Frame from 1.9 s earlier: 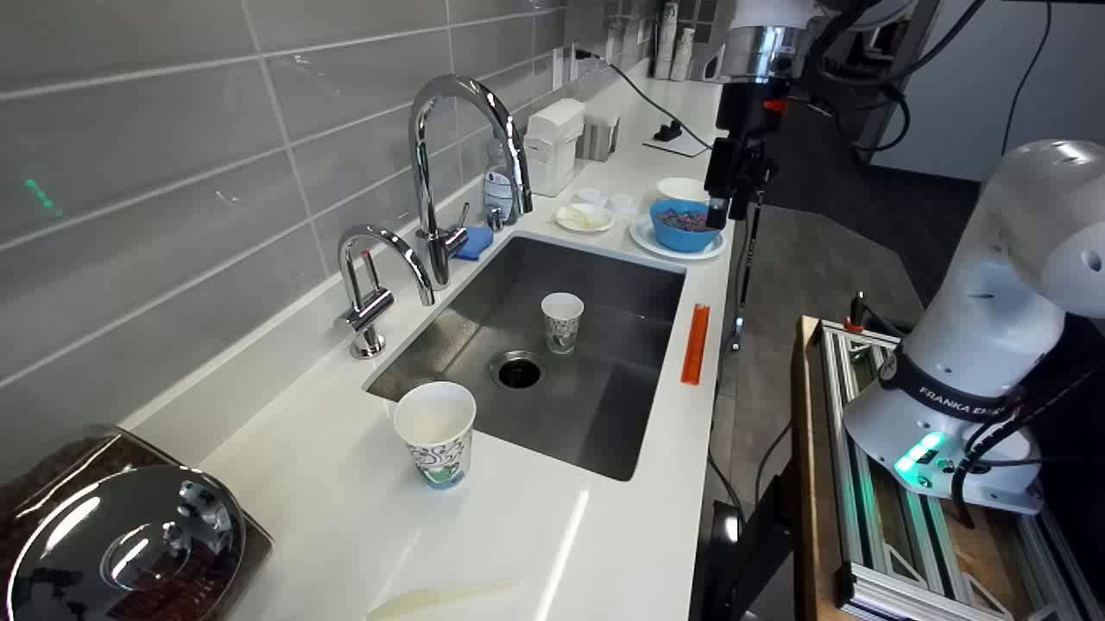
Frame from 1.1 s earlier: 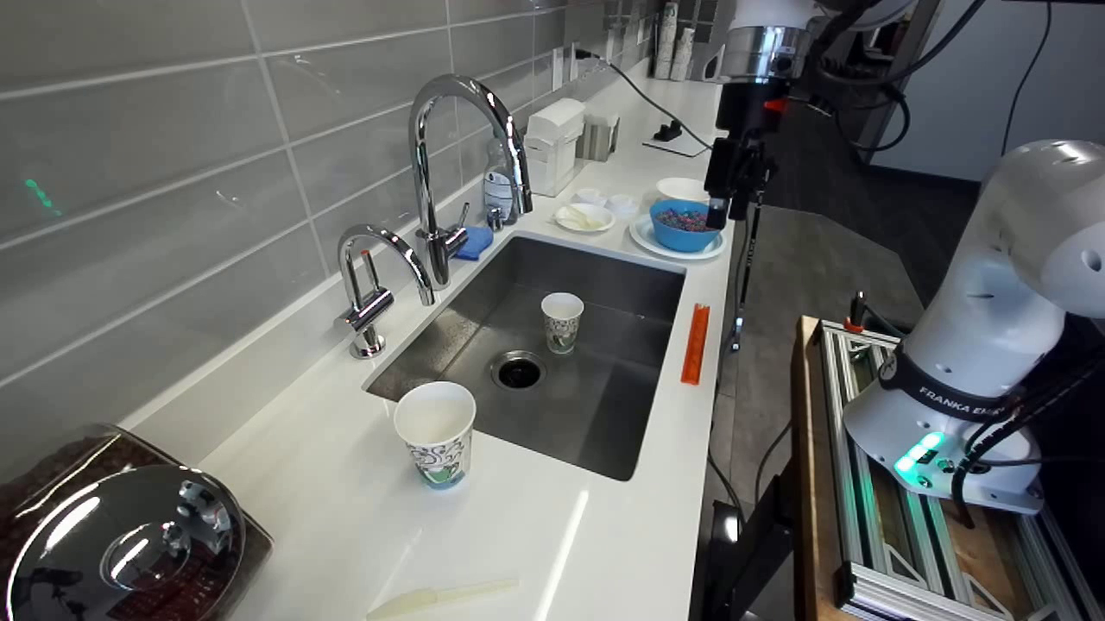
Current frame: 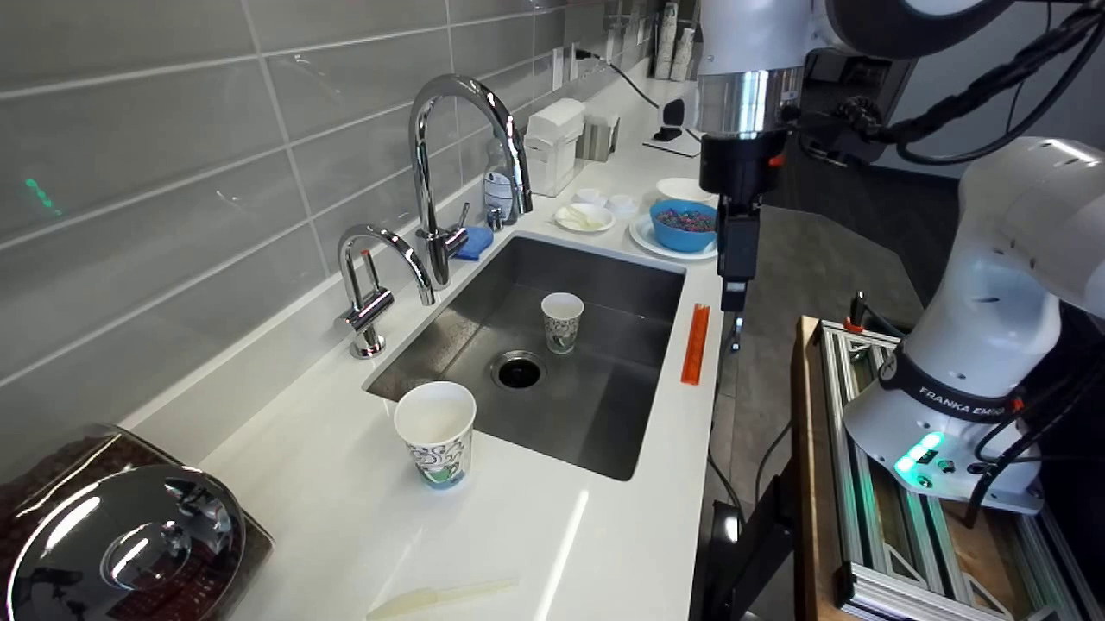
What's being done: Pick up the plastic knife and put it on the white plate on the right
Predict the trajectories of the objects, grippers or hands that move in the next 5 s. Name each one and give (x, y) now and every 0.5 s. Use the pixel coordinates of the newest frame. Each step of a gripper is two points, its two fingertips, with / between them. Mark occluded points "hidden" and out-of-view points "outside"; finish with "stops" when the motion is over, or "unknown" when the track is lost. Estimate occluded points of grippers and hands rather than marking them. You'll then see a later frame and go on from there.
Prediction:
gripper: (725, 274)/(730, 308) (724, 278)/(733, 313) (713, 341)/(749, 398) (692, 380)/(736, 447) (685, 388)/(732, 457) (646, 452)/(699, 537) (637, 485)/(692, 577) (602, 495)/(652, 589) (566, 515)/(612, 611) (558, 515)/(603, 610) (502, 524)/(540, 617)

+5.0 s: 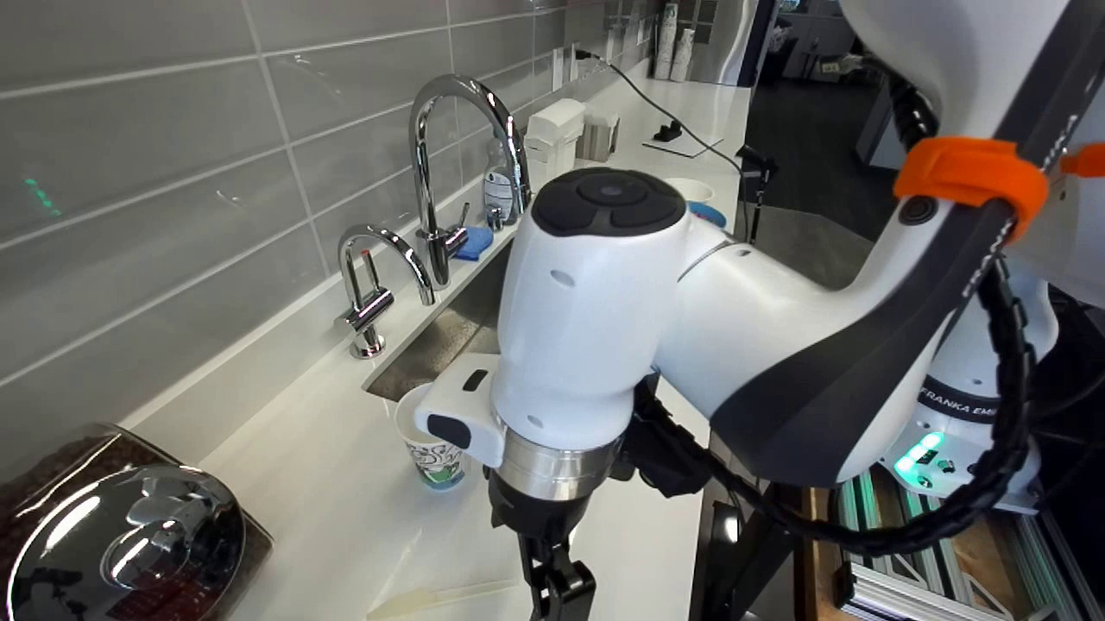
cream plastic knife: (442, 597) (442, 597) (442, 597) (442, 597) (443, 597) (454, 589) (498, 541) (541, 494) (570, 446) (557, 399) (571, 312)
gripper: (502, 524)/(540, 617) (462, 564)/outside (447, 570)/outside (442, 572)/outside (438, 584)/(443, 606) (440, 602)/(443, 616) (462, 592)/(467, 607) (543, 487)/(545, 501) (567, 457)/(568, 470) (555, 422)/(555, 434) (565, 297)/(560, 304)

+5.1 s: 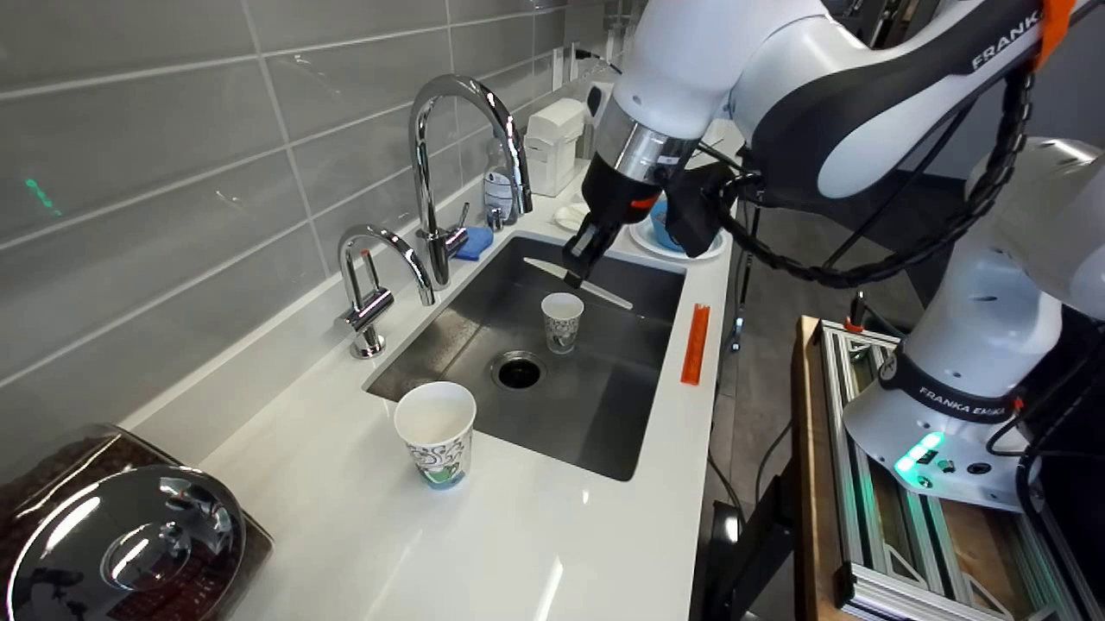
cream plastic knife: (578, 283) (612, 245) (620, 228) (624, 198) (613, 177) (601, 181) (595, 191) stops
gripper: (576, 277)/(571, 283) (608, 236)/(602, 240) (618, 218)/(612, 221) (621, 197)/(614, 199) (617, 159)/(610, 160) (595, 186)/(589, 187) (594, 193)/(589, 195) (593, 192)/(588, 194) (598, 181)/(593, 183) (598, 182)/(594, 184) (595, 191)/(591, 193)

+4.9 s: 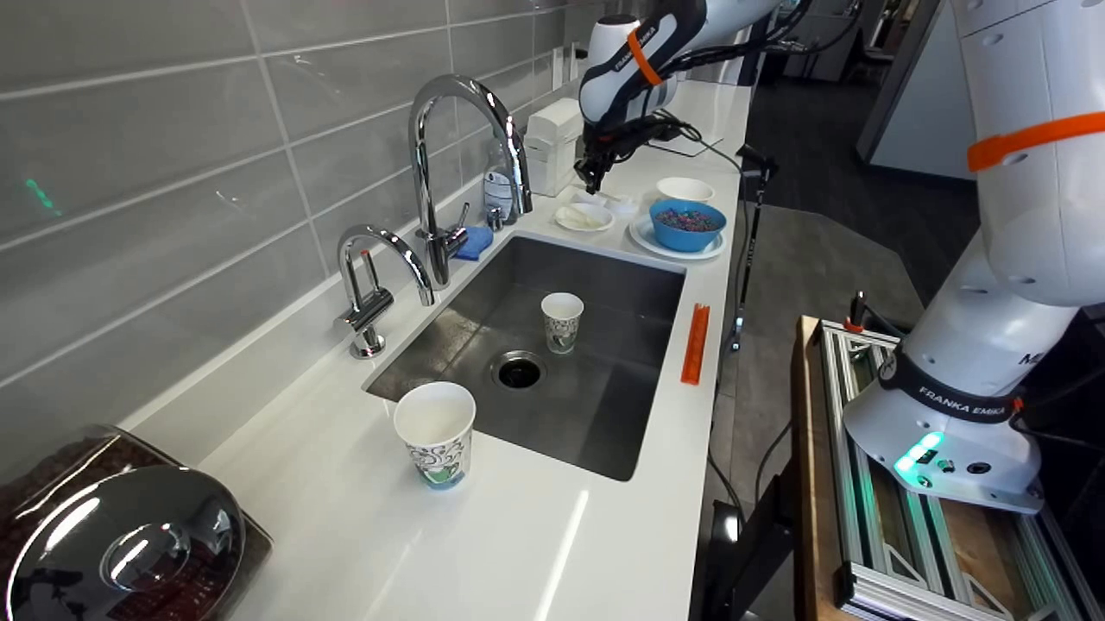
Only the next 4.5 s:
cream plastic knife: (594, 193) (592, 205) (590, 209) stops
gripper: (595, 189)/(592, 192) (594, 200)/(590, 203) (595, 203)/(590, 205) (592, 203)/(585, 206) (600, 192)/(577, 200) (612, 185)/(581, 193) (627, 184)/(594, 190) (641, 182)/(610, 194) (646, 189)/(625, 205) (658, 191)/(646, 208)

